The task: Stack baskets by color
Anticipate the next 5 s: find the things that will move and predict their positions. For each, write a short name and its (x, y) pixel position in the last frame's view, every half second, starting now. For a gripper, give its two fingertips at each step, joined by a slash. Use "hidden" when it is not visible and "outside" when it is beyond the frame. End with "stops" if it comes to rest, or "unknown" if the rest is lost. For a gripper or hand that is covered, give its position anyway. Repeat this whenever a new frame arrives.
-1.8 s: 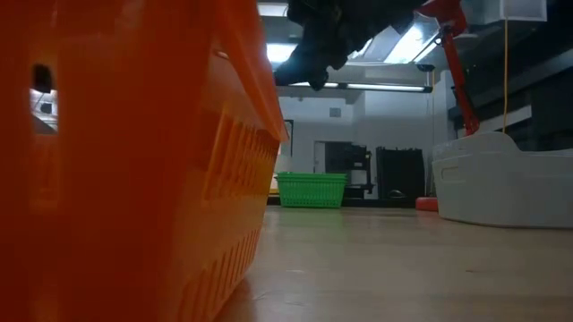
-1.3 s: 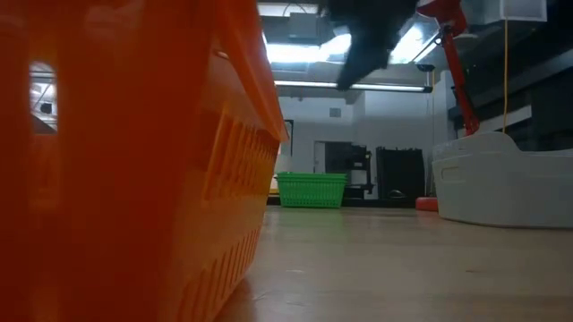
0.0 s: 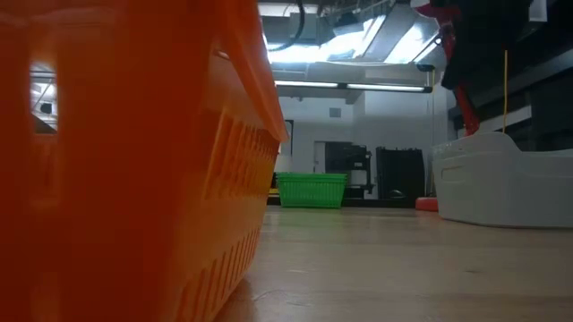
orange plastic basket: hidden hidden hidden hidden hidden hidden (170, 80) (84, 66) (70, 94) (56, 121) hidden
left gripper: (197, 116)/(179, 112) (206, 126)/(188, 122) (206, 129)/(188, 124) (206, 131)/(188, 126) (208, 145)/(194, 142) (214, 162)/(209, 162) (165, 72)/(162, 72) (84, 55)/(82, 55) (71, 81)/(69, 81) (58, 107)/(56, 107) (64, 99)/(53, 97)
right gripper: (442, 86)/(448, 89) (443, 98)/(448, 100) (442, 98)/(447, 100) (441, 98)/(447, 100) (441, 97)/(447, 100) (441, 97)/(446, 99) stops

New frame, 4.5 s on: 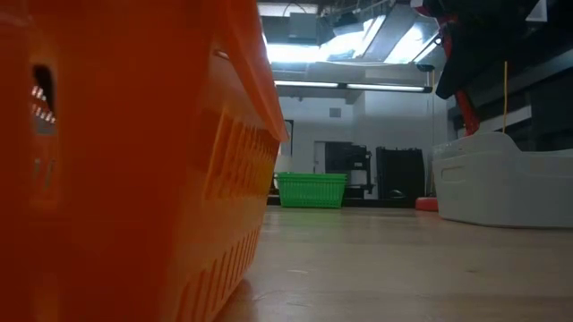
orange plastic basket: (125, 161) (125, 161) (125, 161) (125, 161) (125, 161) (125, 161) (125, 161) (127, 125) (130, 79) (132, 34) (108, 55)
orange plastic basket: (56, 121) hidden hidden hidden hidden hidden hidden hidden hidden (54, 184) (54, 184)
left gripper: (58, 107)/(56, 107) (64, 99)/(53, 97) (70, 91)/(50, 87) (107, 59)/(83, 53) (138, 57)/(109, 48) (143, 67)/(119, 60) (143, 78)/(135, 76) (143, 61)/(139, 59) (143, 36)/(139, 35) (143, 11)/(140, 10) (120, 38)/(116, 37)

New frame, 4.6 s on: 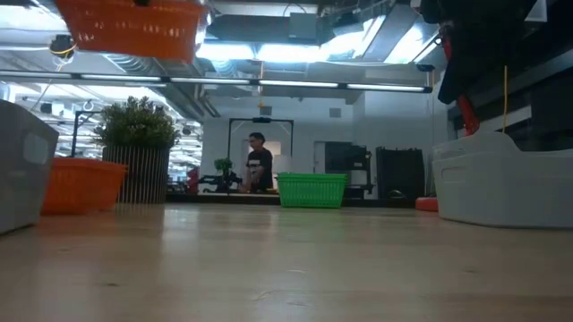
orange plastic basket: (133, 25) (102, 63) (71, 101) (58, 123) (57, 135) (56, 146) (52, 177) stops
white basket with handles: (16, 168) (16, 168) (16, 168) (16, 168) (16, 168) (16, 168) (16, 168) (16, 168) (16, 168) (218, 178) (286, 180)
left gripper: (143, 6)/(140, 5) (114, 46)/(110, 45) (84, 85)/(80, 85) (83, 109)/(78, 108) (102, 121)/(94, 120) (120, 133)/(110, 133) (127, 136)/(119, 133) (21, 106)/(13, 104) (38, 154)/(29, 150) (162, 96)/(155, 95) (133, 72)/(121, 75)
right gripper: (439, 98)/(445, 102) (437, 98)/(443, 102) (435, 98)/(441, 101) (434, 98)/(441, 101) (434, 98)/(441, 101) (434, 98)/(441, 101) (433, 97)/(440, 100) (432, 97)/(439, 100) (432, 97)/(438, 100) (432, 97)/(438, 100) (390, 93)/(397, 97)

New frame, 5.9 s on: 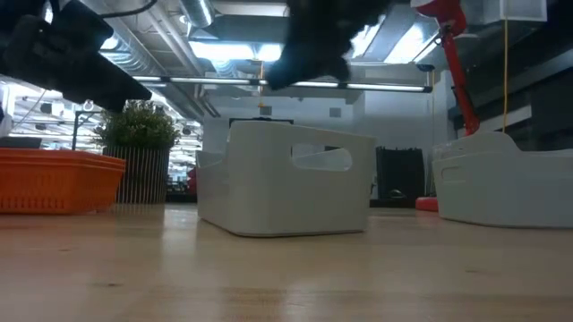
white basket with handles: (286, 180) (286, 180) (286, 180) (300, 182) (322, 184) (322, 184) (354, 186) (370, 188) stops
left gripper: (151, 95)/(122, 109) (141, 98)/(117, 111) (139, 103)/(116, 113) (143, 106)/(117, 114) stops
right gripper: (267, 82)/(273, 89) (244, 98)/(252, 104) (251, 122)/(260, 127) (307, 147)/(313, 150) (344, 156)/(349, 157) (341, 156)/(346, 157) (377, 193)/(383, 195) (354, 178)/(358, 180) (316, 120)/(320, 121) (332, 121)/(337, 123) (356, 154)/(361, 155)

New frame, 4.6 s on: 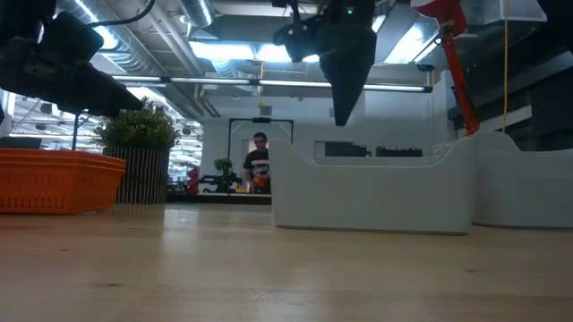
white basket with handles: (372, 188) (372, 188) (372, 188) (358, 129) (420, 21) (500, 32) (522, 94) (518, 117) (518, 137) (515, 147) (513, 158)
right gripper: (338, 125)/(343, 126) (361, 161)/(365, 162) (363, 194)/(367, 195) (341, 140)/(346, 140) (406, 21)/(410, 22) (475, 34)/(480, 35) (493, 102)/(497, 102) (487, 124)/(491, 125) (485, 136)/(493, 136) (476, 127)/(489, 126) (461, 105)/(475, 103)

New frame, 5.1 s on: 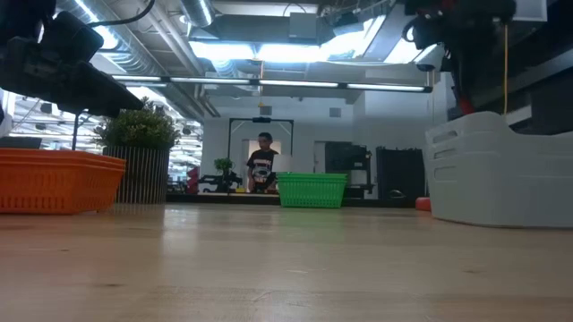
right gripper: (457, 100)/(472, 98) (437, 71)/(458, 74) (419, 60)/(448, 73) (424, 88)/(459, 102) (448, 57)/(473, 73) (458, 62)/(486, 80) (460, 70)/(491, 88) stops

